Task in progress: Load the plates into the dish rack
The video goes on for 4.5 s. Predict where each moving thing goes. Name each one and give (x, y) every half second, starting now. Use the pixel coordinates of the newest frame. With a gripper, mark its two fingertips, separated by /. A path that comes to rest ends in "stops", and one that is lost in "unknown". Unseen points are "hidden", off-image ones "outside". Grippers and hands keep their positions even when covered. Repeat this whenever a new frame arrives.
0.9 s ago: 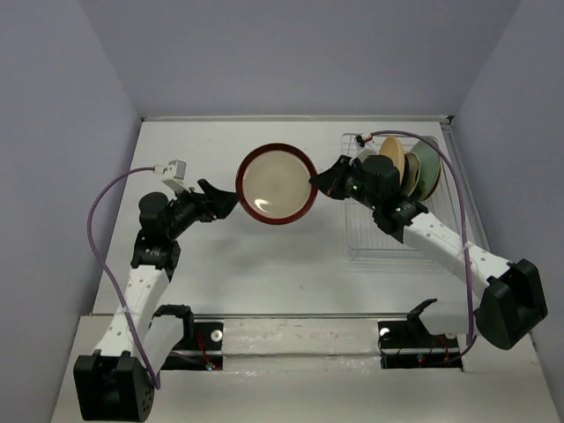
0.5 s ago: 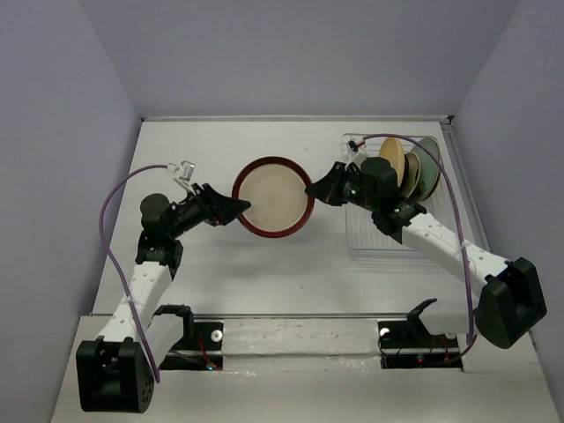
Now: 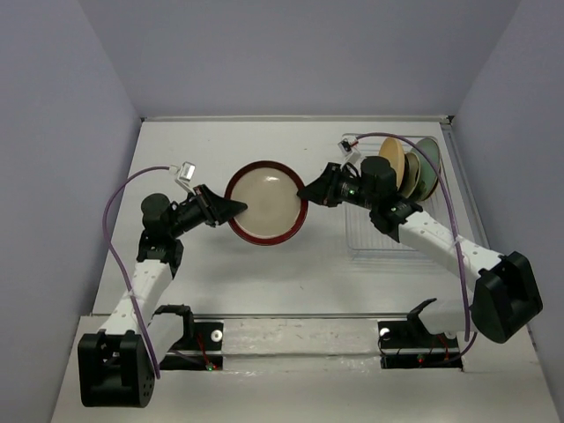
cream plate with dark red rim: (266, 203) (273, 213) (291, 204) (374, 144) (376, 151) (370, 169) (372, 169) stops
robot's left gripper: (244, 203)/(246, 204) (250, 211)/(251, 211) (245, 207)/(253, 212) (246, 205)/(263, 216) (245, 211)/(265, 223) (244, 211)/(264, 223) (239, 208)/(260, 218) (224, 201)/(246, 206) (213, 192)/(236, 196) unknown
robot's right gripper: (296, 193)/(298, 193) (286, 206)/(291, 203) (304, 195)/(306, 195) (384, 141)/(390, 141) (384, 143)/(390, 143) (378, 164)/(383, 164) (367, 161)/(393, 167) (375, 140)/(404, 144) (393, 207)/(414, 191) unknown

